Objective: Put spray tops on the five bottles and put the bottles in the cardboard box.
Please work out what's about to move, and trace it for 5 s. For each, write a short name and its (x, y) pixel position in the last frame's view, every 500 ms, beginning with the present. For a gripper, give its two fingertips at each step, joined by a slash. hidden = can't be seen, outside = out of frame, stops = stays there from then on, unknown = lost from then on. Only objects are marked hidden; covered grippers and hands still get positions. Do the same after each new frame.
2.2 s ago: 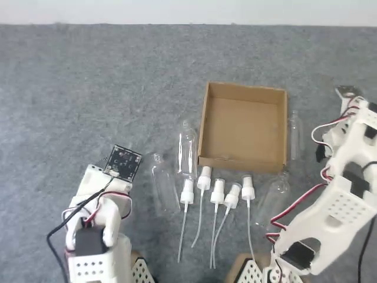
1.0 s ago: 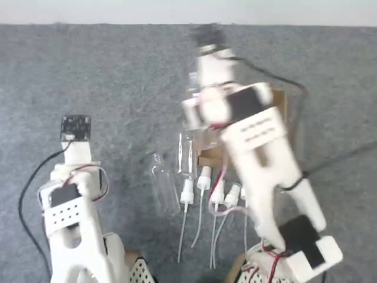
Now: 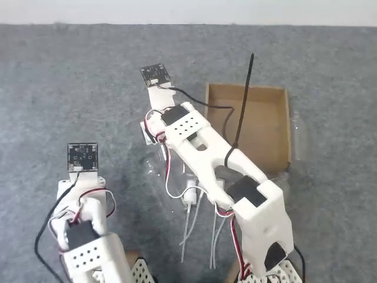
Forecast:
left gripper: (85, 185)/(95, 185) (90, 183)/(100, 184) (94, 182)/(104, 184) stops
right gripper: (155, 148)/(180, 140) (157, 131)/(183, 123) (172, 120)/(199, 113) (230, 142)/(254, 134) (232, 182)/(251, 174) (236, 195)/(254, 189) (237, 198)/(254, 192) (205, 184)/(222, 176) (165, 165)/(184, 154) (150, 155)/(171, 142) (152, 149)/(174, 137)

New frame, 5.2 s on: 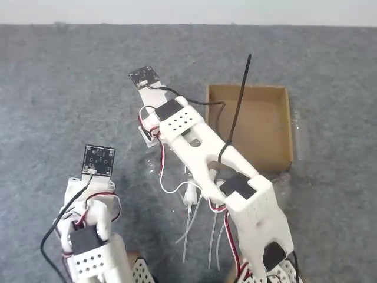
clear plastic bottle: hidden (158, 129) (155, 111) (192, 79) (287, 98) (342, 141) (342, 165) (341, 170) stops
clear plastic bottle: (192, 150) (193, 158) stops
white spray top with tube: (188, 213) (191, 220) (192, 223) stops
left gripper: (94, 182)/(104, 184) (94, 182)/(104, 184) (94, 182)/(104, 184) (94, 182)/(104, 184) (95, 182)/(104, 184) (97, 174)/(107, 178) (124, 171)/(135, 178) (147, 174)/(168, 186) (142, 176)/(170, 181) (143, 182)/(178, 185) (140, 177)/(173, 181)
right gripper: (152, 147)/(176, 135) (157, 152)/(177, 142) (157, 137)/(177, 129) (192, 113)/(215, 106) (281, 132)/(305, 128) (330, 170)/(354, 168) (330, 188)/(353, 185) (329, 192)/(353, 188) stops

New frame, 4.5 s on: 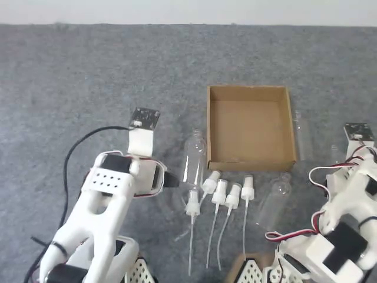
clear plastic bottle: (166, 186) (166, 186) (167, 187) (167, 187) (163, 188) (151, 192) (153, 171) (165, 158) (170, 159) stops
white spray top with tube: (201, 200) (202, 201) (203, 201) (204, 201) (204, 201) (204, 201) (204, 201) (204, 201) (202, 200) (198, 199) (194, 198)
white spray top with tube: (227, 218) (227, 218) (228, 218) (229, 218) (229, 218) (229, 218) (229, 218) (229, 218) (231, 219) (234, 219) (238, 220)
left gripper: (143, 182)/(178, 185) (140, 177)/(173, 181) (136, 172)/(169, 177) (133, 167)/(164, 173) (145, 182)/(174, 189) (143, 185)/(165, 193) (149, 165)/(169, 173) (155, 145)/(180, 153) (166, 149)/(191, 158) (183, 164)/(203, 174) (200, 178)/(216, 189)

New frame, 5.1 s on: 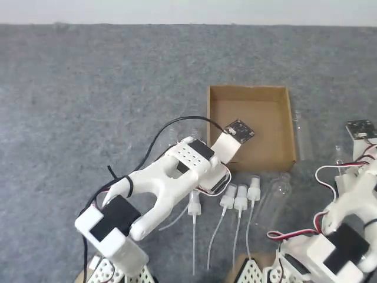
clear plastic bottle: (345, 172) (345, 172) (348, 170) (338, 159) (339, 154) hidden hidden (337, 147) (248, 126) (193, 147) (164, 158)
white spray top with tube: (193, 198) (185, 197) (152, 174) (133, 185) (133, 188) (133, 188) (133, 186) (133, 184) (134, 162) (108, 112) (103, 87)
left gripper: (204, 181)/(218, 192) (197, 180)/(205, 187) (159, 153)/(168, 159) (143, 154)/(153, 159) (144, 155)/(155, 159) (144, 155)/(155, 159) (144, 153)/(156, 157) (144, 151)/(156, 154) (139, 130)/(153, 133) (92, 86)/(119, 84) (81, 55)/(107, 49)
right gripper: (337, 193)/(359, 189) (337, 193)/(359, 189) (340, 186)/(363, 182) (329, 164)/(351, 157) (329, 160)/(352, 154) (320, 169)/(342, 163) (321, 168)/(345, 163) (323, 167)/(347, 163) (244, 157)/(269, 147) (181, 162)/(203, 141) (151, 175)/(176, 151)

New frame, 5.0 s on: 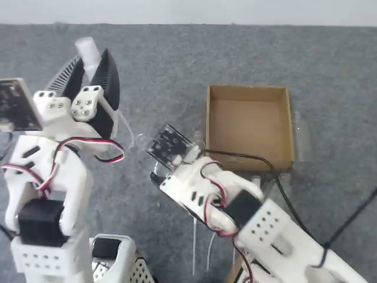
clear plastic bottle: (164, 158) (166, 159) (165, 157) (164, 152) (163, 149) (162, 147) (166, 141) (178, 117) (168, 114) (162, 124) (159, 128)
white spray top with tube: (103, 87) (107, 85) (130, 100) (138, 113) (144, 124) (148, 124) (155, 121) (169, 93) (161, 91) (154, 102) (152, 110)
left gripper: (81, 55)/(107, 49) (83, 54)/(109, 47) (112, 70)/(134, 64) (119, 84)/(141, 80) (115, 87)/(143, 86) (99, 94)/(141, 97) (79, 104)/(123, 103) (116, 129)/(156, 134) (147, 139)/(186, 171) (148, 133)/(177, 162) (146, 133)/(171, 152)
right gripper: (151, 175)/(176, 151) (152, 175)/(178, 150) (151, 173)/(176, 149) (145, 164)/(167, 141) (140, 158)/(161, 136) (142, 155)/(164, 133) (150, 148)/(173, 128) (160, 121)/(186, 103) (151, 122)/(177, 105) (143, 135)/(169, 117) (142, 136)/(169, 116)

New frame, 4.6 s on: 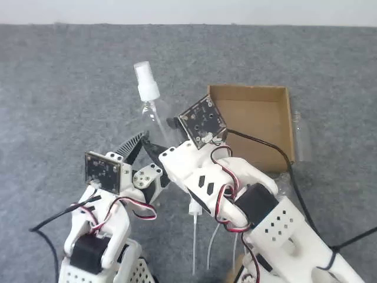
clear plastic bottle: (161, 127) (159, 128) (156, 129) (153, 130) (128, 108) (98, 88) (98, 91) (98, 91) (99, 90) (102, 89) (103, 96)
white spray top with tube: (153, 105) (152, 112) (151, 118) (150, 125) (180, 199) (169, 154) stops
left gripper: (147, 131)/(173, 158) (145, 133)/(170, 151) (143, 136)/(168, 144) (141, 138)/(165, 137) (144, 132)/(153, 134) (126, 127)/(132, 127) (94, 115)/(103, 114) (86, 102)/(101, 98) (86, 97)/(106, 88) (93, 96)/(115, 81) (93, 105)/(118, 98)
right gripper: (142, 137)/(167, 120) (141, 136)/(169, 115) (141, 135)/(171, 110) (140, 133)/(173, 105) (145, 122)/(175, 101) (164, 136)/(189, 118) (197, 168)/(215, 153) (232, 188)/(251, 173) (253, 188)/(273, 175) (260, 188)/(280, 175) (261, 187)/(281, 175)

